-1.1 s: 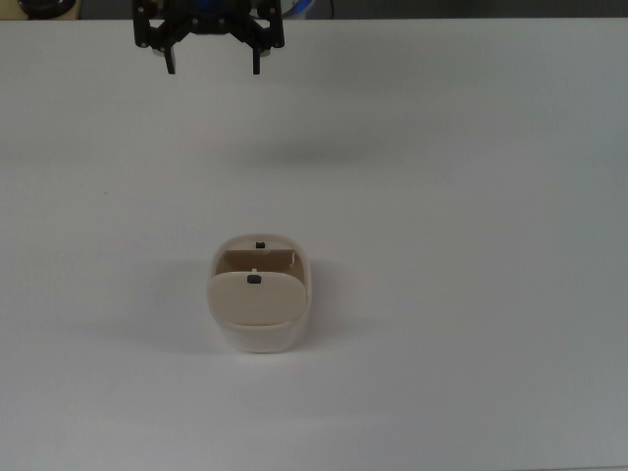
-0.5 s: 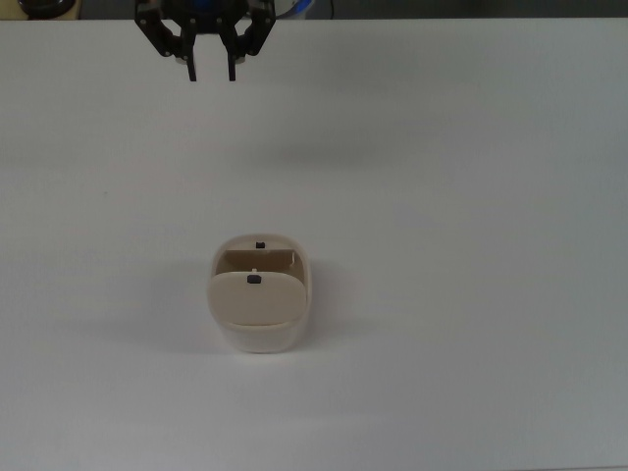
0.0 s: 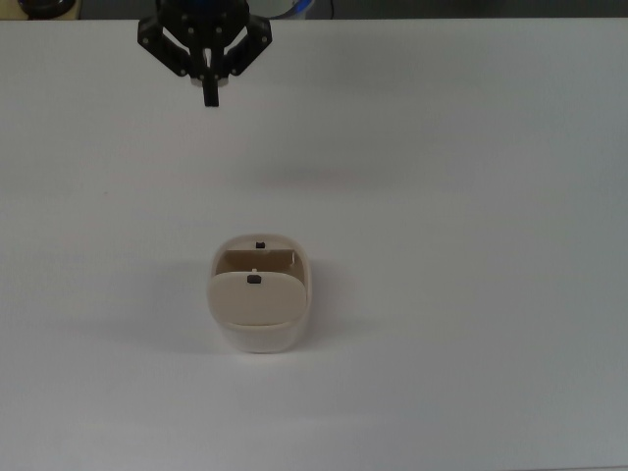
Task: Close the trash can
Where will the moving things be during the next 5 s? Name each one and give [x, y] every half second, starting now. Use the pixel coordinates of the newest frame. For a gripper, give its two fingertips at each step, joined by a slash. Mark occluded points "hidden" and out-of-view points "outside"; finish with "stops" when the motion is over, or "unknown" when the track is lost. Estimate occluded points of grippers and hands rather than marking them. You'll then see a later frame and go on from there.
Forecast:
gripper: [211, 105]/[212, 105] [225, 219]/[226, 219] [236, 282]/[237, 282] [247, 280]/[248, 280] [236, 243]/[237, 243] [243, 298]/[244, 297] [254, 287]/[254, 287] [257, 269]/[257, 269] [251, 260]/[252, 260] [241, 111]/[242, 111] [211, 59]/[231, 58]

